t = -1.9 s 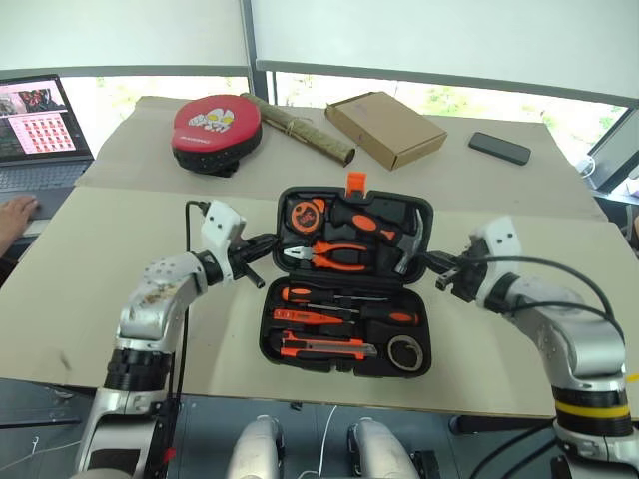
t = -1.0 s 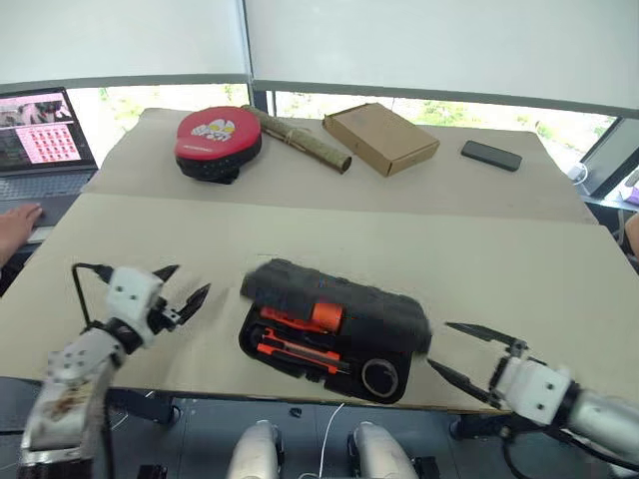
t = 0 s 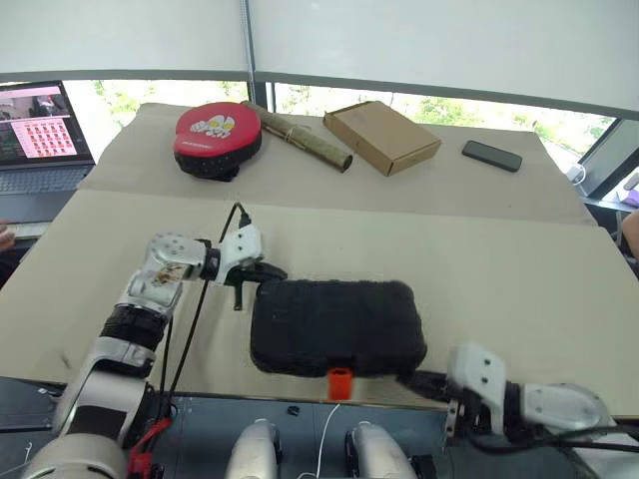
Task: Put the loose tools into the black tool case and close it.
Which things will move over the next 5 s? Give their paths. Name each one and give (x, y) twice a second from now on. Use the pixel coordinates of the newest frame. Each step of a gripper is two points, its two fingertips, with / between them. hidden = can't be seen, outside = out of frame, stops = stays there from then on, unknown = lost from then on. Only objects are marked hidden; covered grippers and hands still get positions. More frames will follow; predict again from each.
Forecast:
left gripper: (286, 273)/(288, 277) (292, 283)/(293, 287) (310, 273)/(311, 277) (323, 296)/(323, 300) (336, 319)/(335, 324) (344, 327)/(341, 331) (346, 329)/(343, 333) (346, 328)/(343, 332) (346, 315)/(344, 319) stops
right gripper: (397, 374)/(396, 379) (434, 333)/(433, 337) (422, 340)/(421, 344) (389, 362)/(388, 366) (356, 385)/(355, 389) (357, 381)/(356, 386) (363, 395)/(362, 399) (346, 381)/(345, 386) (355, 363)/(354, 368) (353, 351)/(352, 355) (351, 367)/(350, 371)

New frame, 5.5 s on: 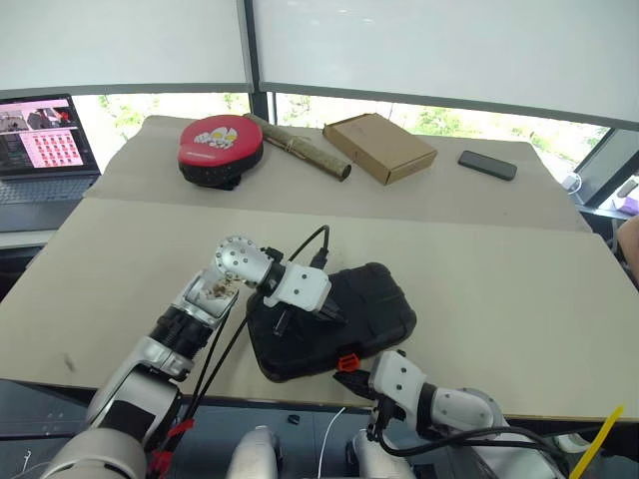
black tool case: (330, 321) (330, 321) (329, 320) (322, 314) (318, 312) (318, 312) (321, 311) stops
left gripper: (348, 320)/(346, 324) (351, 321)/(348, 325) (347, 314)/(344, 318) (344, 306)/(342, 310) (332, 302)/(328, 313) (332, 298)/(324, 322) (331, 301)/(328, 319) (333, 303)/(333, 316) (336, 304)/(337, 315) (337, 305)/(337, 315) (339, 308)/(338, 314)
right gripper: (334, 372)/(333, 376) (354, 364)/(353, 368) (381, 345)/(379, 348) (387, 324)/(385, 328) (380, 336)/(364, 349) (361, 338)/(337, 358) (358, 343)/(338, 358) (359, 345)/(342, 357) (367, 343)/(348, 358) (378, 340)/(357, 363) (356, 359)/(353, 363)

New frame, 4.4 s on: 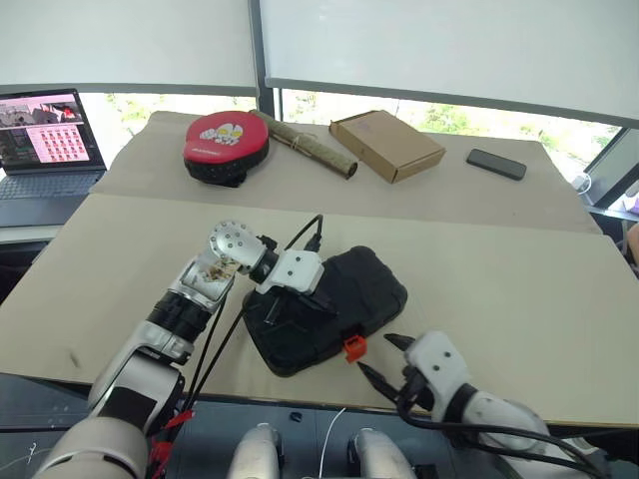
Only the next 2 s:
right gripper: (383, 335)/(357, 362) (356, 360)/(353, 364) (354, 352)/(351, 356) (351, 344)/(348, 348) (349, 341)/(347, 345)

